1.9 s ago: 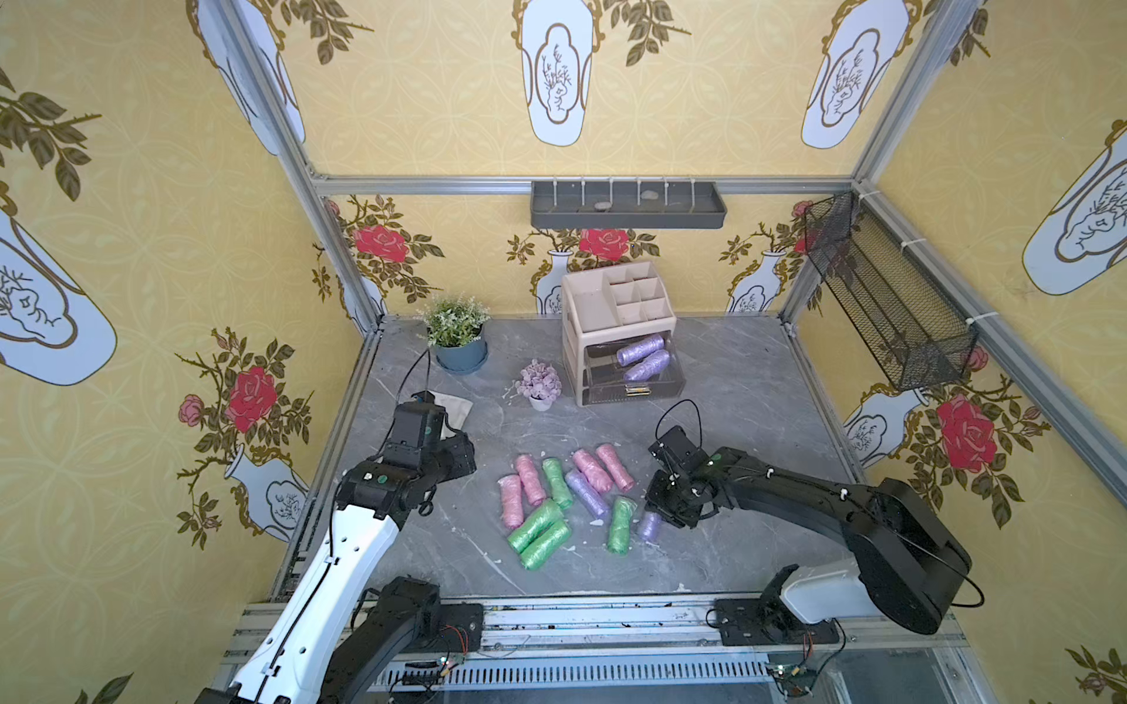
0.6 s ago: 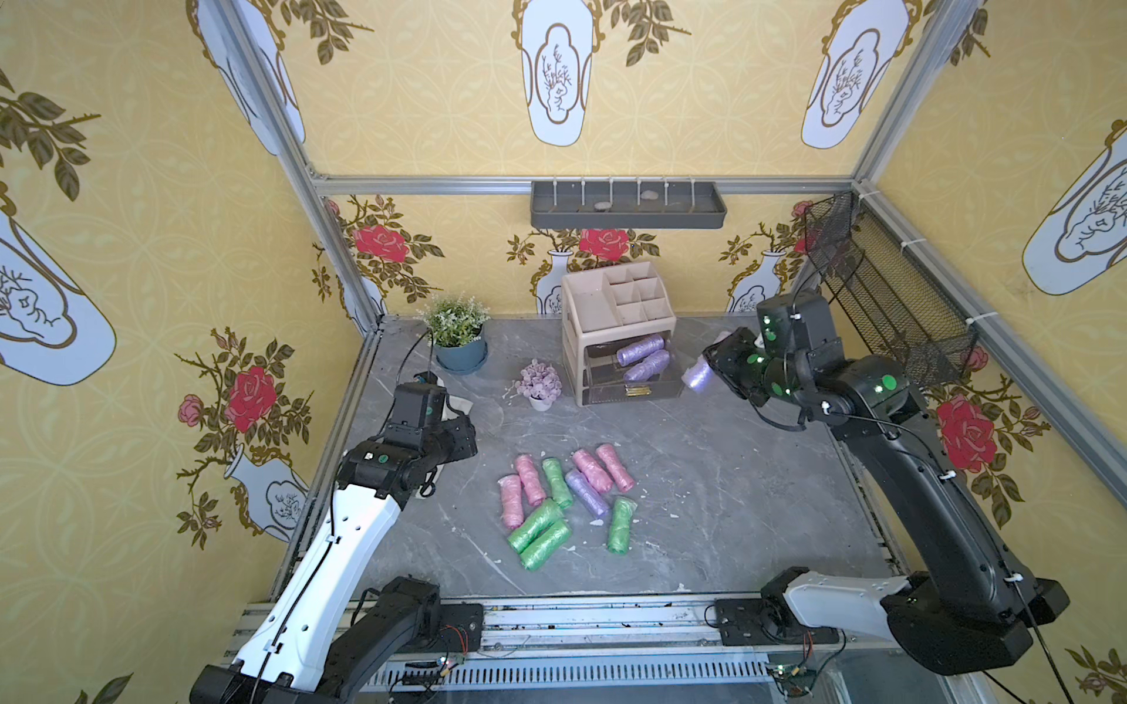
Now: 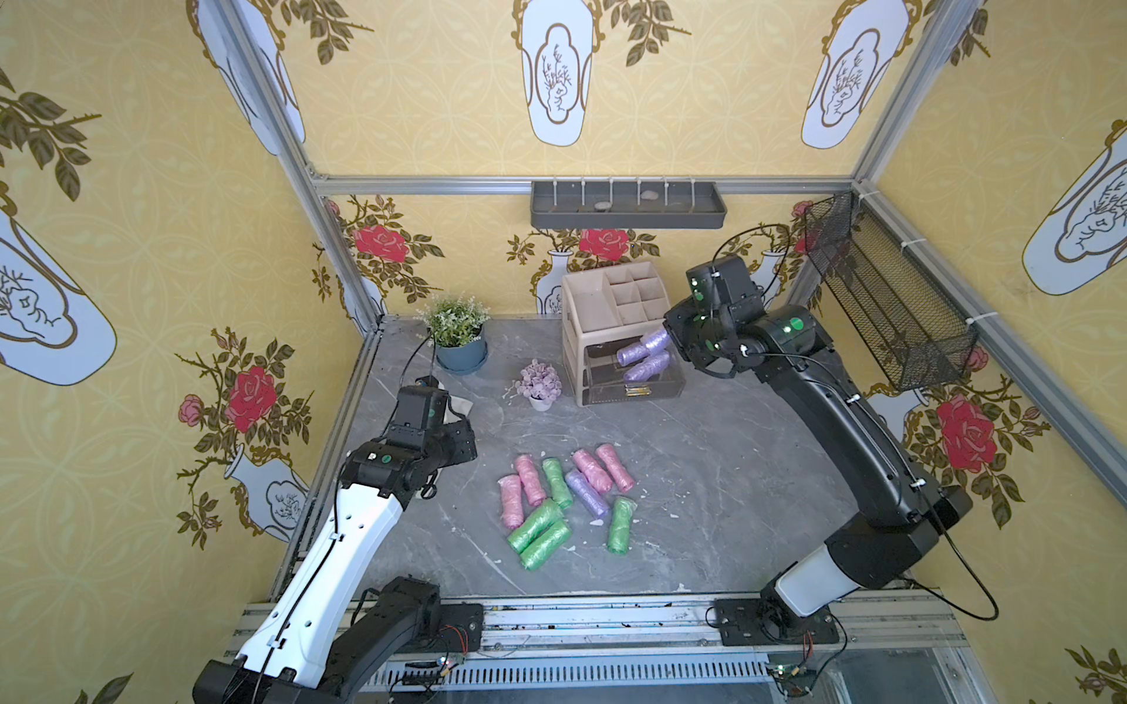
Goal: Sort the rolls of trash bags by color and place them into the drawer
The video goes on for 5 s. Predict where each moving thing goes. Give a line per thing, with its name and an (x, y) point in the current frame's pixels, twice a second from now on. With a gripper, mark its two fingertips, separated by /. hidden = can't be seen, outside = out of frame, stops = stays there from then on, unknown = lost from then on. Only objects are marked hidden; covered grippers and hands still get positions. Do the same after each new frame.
purple trash bag roll: (659, 338) (648, 344) (638, 350) (633, 352) (633, 353) (632, 355) stops
robot's right gripper: (668, 321)/(676, 334) (659, 329)/(665, 340) (656, 344)/(663, 354) (650, 354)/(657, 363) (649, 358)/(658, 368) (646, 345)/(655, 355) (641, 340)/(655, 356) (646, 340)/(658, 353) (648, 344)/(650, 347) (650, 341)/(653, 345) (663, 324)/(674, 337)

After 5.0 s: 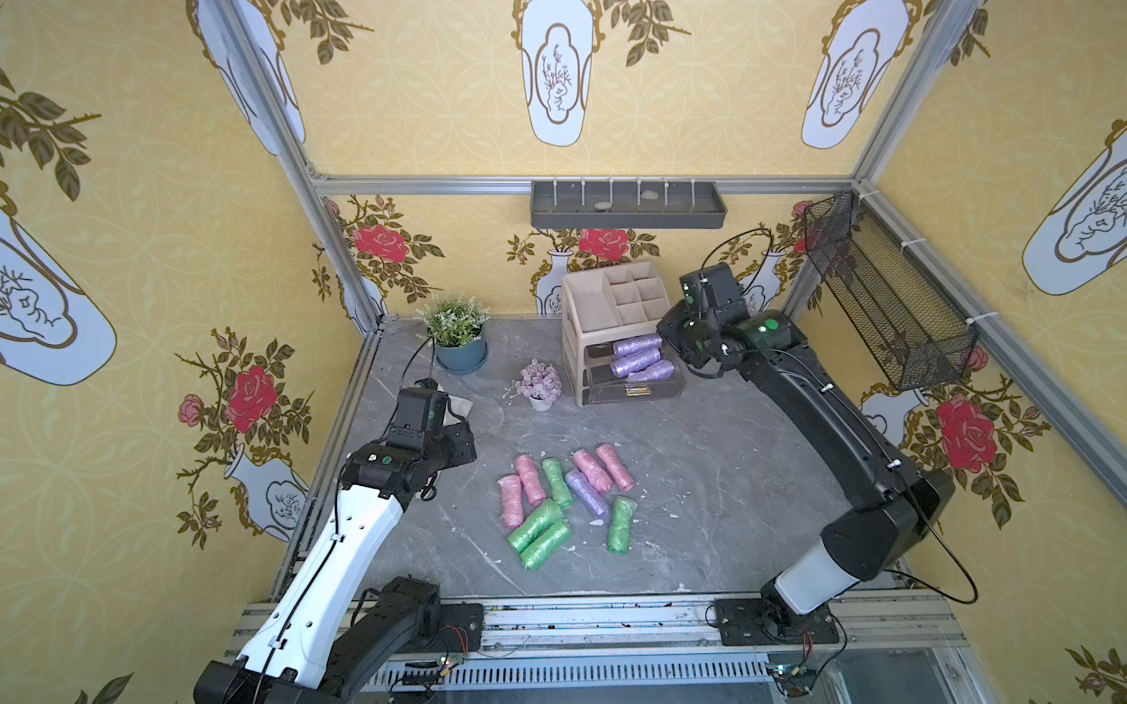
purple trash bag roll: (586, 493) (586, 493) (586, 493) hidden hidden hidden hidden hidden hidden hidden (613, 384)
robot's left gripper: (444, 444)/(472, 437) (472, 453)/(498, 449) (547, 491)/(571, 488) (580, 507)/(599, 499) (593, 511)/(613, 502) (592, 515)/(609, 507) (598, 513)/(603, 511) (601, 513)/(607, 511) (598, 478)/(605, 478) (605, 427)/(612, 428) (610, 392)/(617, 391)
robot's right gripper: (663, 324)/(674, 337) (733, 358)/(747, 374) (773, 381)/(786, 399) (785, 389)/(798, 407) (786, 391)/(798, 409) (785, 397)/(797, 415) stops

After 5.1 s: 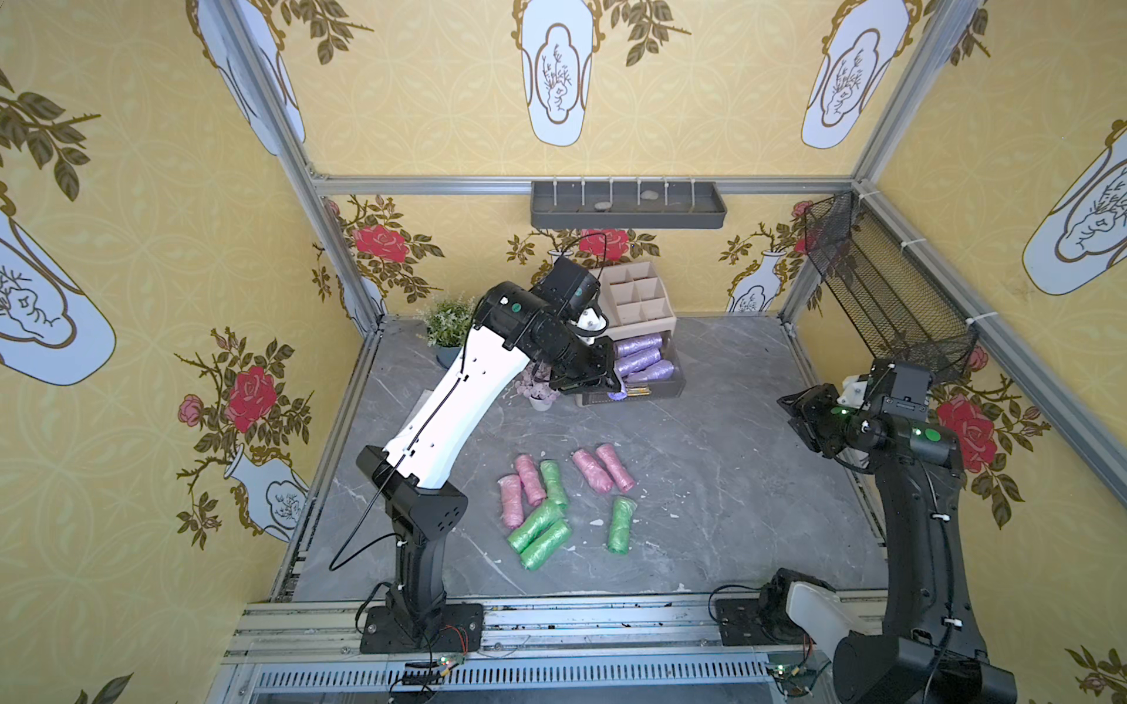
purple trash bag roll: (613, 384) (611, 380) (610, 376) (608, 373) (604, 370) (602, 369) stops
robot's left gripper: (612, 391)/(619, 389) (616, 384)/(622, 382) (608, 382)/(614, 380) (607, 378)/(612, 377) (602, 374)/(608, 372) (598, 372)/(607, 370) (596, 371)/(609, 368) (595, 369)/(610, 365) (585, 347)/(602, 343) (554, 319)/(574, 316) (560, 307)/(579, 305)
robot's right gripper: (780, 400)/(789, 418) (779, 403)/(788, 421) (778, 404)/(787, 422) (777, 405)/(786, 423) (776, 404)/(785, 422) (776, 404)/(785, 423) (777, 404)/(786, 422) (777, 404)/(786, 422) (778, 401)/(787, 420) (771, 397)/(780, 416) (757, 396)/(765, 414)

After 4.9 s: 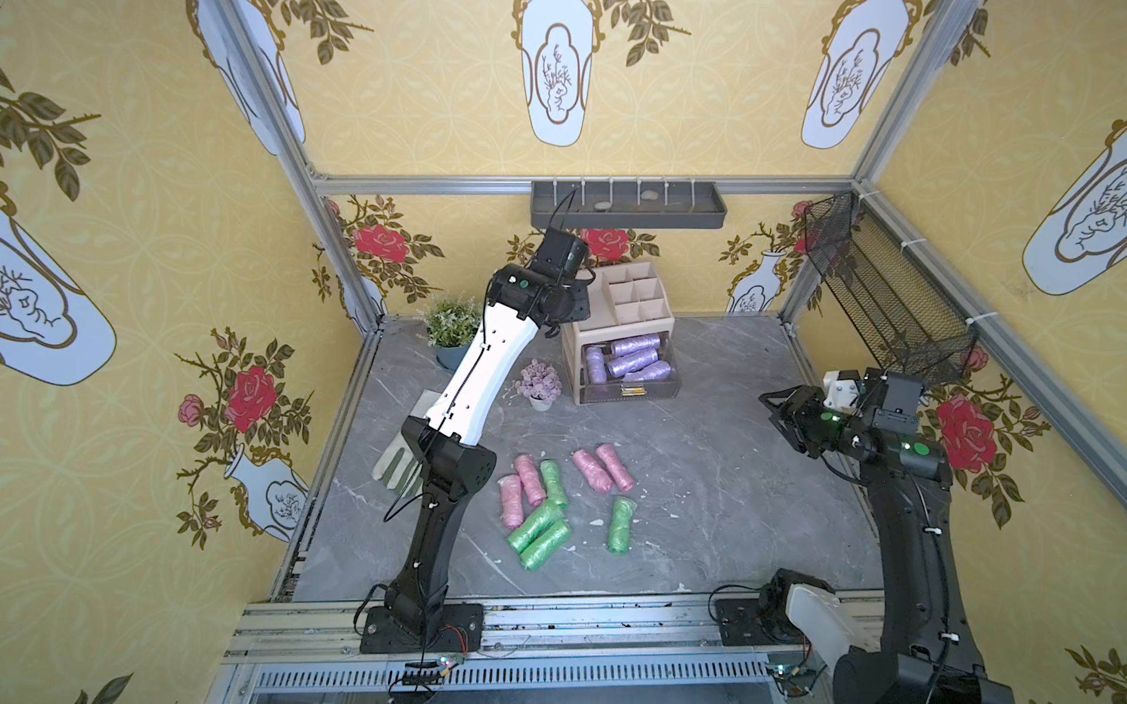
translucent drawer with gold handle: (629, 371) (629, 371) (628, 372) (628, 372) (627, 373) (627, 373) (627, 361) (625, 357) (625, 353) stops
robot's right gripper: (761, 397)/(769, 415) (740, 393)/(749, 409) (735, 396)/(744, 411) (704, 402)/(714, 411) (659, 428)/(665, 432) (671, 393)/(676, 397) (668, 372)/(673, 376) (655, 367)/(662, 372) (641, 363)/(647, 369) (637, 351)/(643, 357) (634, 344)/(640, 351)

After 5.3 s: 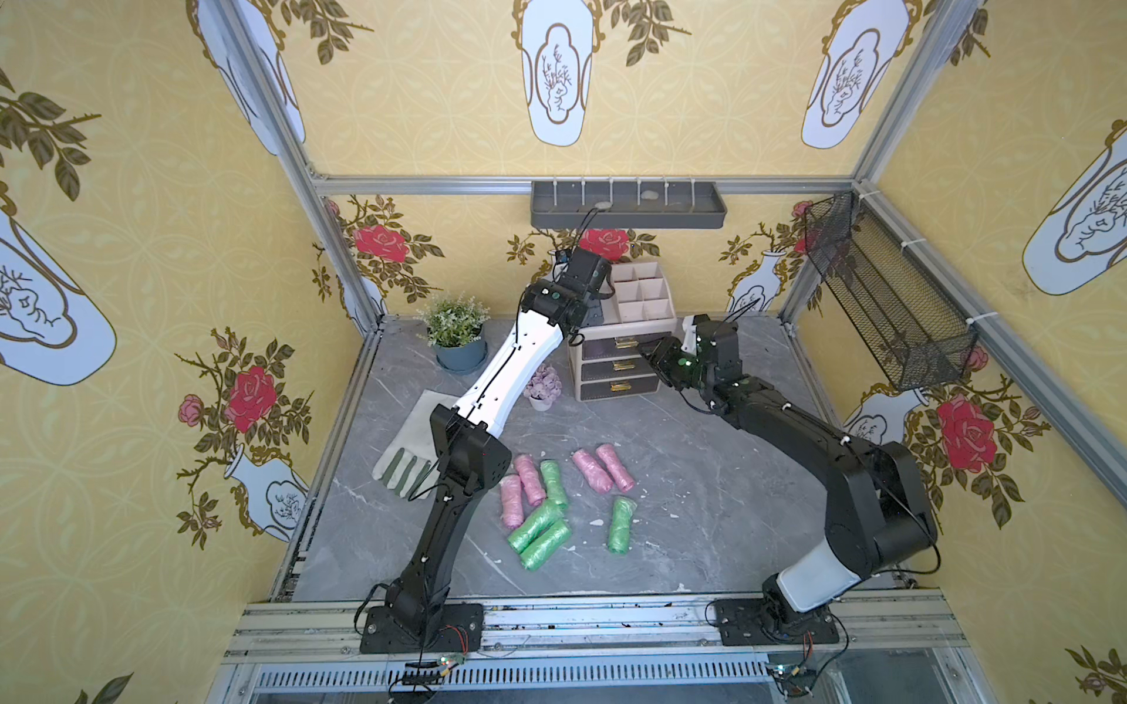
robot's right gripper: (637, 346)/(645, 356) (658, 399)/(666, 411) (646, 392)/(651, 403) (641, 373)/(643, 382) (633, 359)/(634, 368) (628, 354)/(628, 362) (626, 353)/(626, 359) (628, 352)/(627, 357) (630, 351)/(630, 355) (631, 356)/(631, 359) (633, 368)/(633, 371)

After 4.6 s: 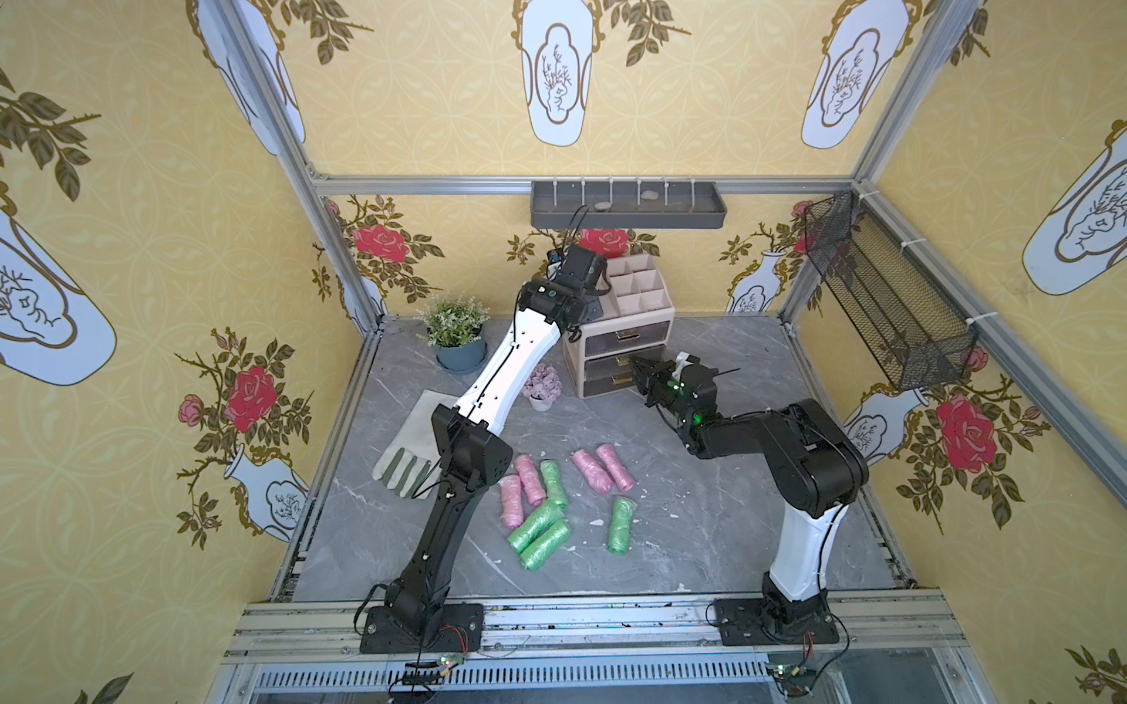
translucent drawer with gold handle: (623, 361) (625, 364) (628, 373) (631, 383) stops
robot's left gripper: (578, 312)/(580, 312) (578, 313)/(580, 312) (577, 313)/(580, 312) (578, 313)/(580, 312) (578, 313)/(581, 312) (578, 313)/(581, 312) (576, 314)/(580, 312) (567, 323)/(583, 318) (561, 305)/(583, 298) (517, 320)/(544, 314) (440, 398)/(471, 390)
robot's right gripper: (632, 358)/(632, 361) (634, 370)/(634, 373) (639, 384)/(639, 387) (646, 397)/(646, 400) (649, 403)/(649, 406) (649, 403)/(649, 410) (651, 402)/(652, 415) (668, 399)/(670, 413) (681, 395)/(684, 411) (675, 405)/(686, 420) (622, 475)/(646, 487)

